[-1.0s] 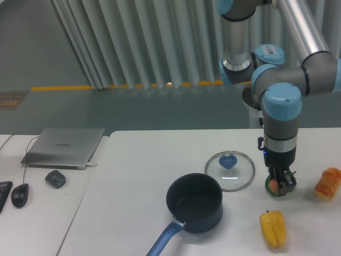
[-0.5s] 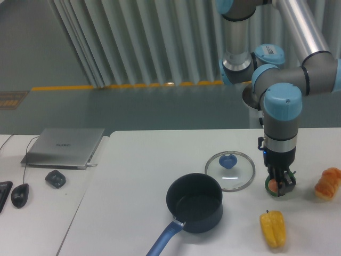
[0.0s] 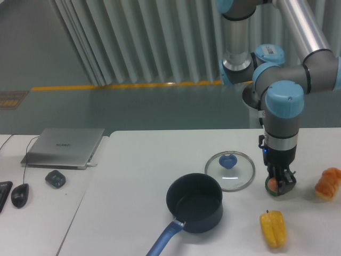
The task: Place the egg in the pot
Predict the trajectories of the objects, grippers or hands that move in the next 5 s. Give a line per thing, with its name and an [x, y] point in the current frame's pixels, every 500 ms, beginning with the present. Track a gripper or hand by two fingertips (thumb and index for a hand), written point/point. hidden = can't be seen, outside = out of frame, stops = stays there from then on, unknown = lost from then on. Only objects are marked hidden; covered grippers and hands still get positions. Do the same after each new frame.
brown egg: [273, 185] [254, 182] [229, 180] [204, 178] [194, 181] [192, 186] [192, 189] [193, 191] [192, 192] [191, 193] [190, 194]
robot gripper: [271, 182]/[280, 192] [252, 180]/[261, 190] [226, 177]/[236, 186] [201, 176]/[212, 183] [190, 179]/[203, 185] [188, 184]/[201, 191] [188, 187]/[200, 195] [188, 189]/[201, 197] [188, 190]/[200, 198] stops

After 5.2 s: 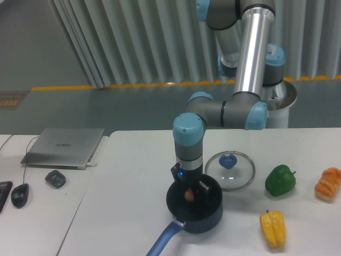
brown egg: [190, 195] [190, 195] [190, 195] [190, 195] [190, 196] [191, 197] [196, 198] [199, 199] [196, 199] [193, 198] [193, 199]
robot gripper: [186, 192]/[198, 200] [186, 192]/[198, 200] [186, 192]/[198, 200] [186, 192]/[198, 200] [184, 192]/[201, 201] [181, 191]/[205, 201] [185, 190]/[206, 201] [193, 190]/[207, 198] [200, 186]/[211, 194] [207, 180]/[215, 188] [221, 170]/[228, 179]
human hand: outside outside outside outside outside outside outside outside [4, 188]/[13, 180] [10, 190]/[17, 184] [11, 189]/[18, 184]

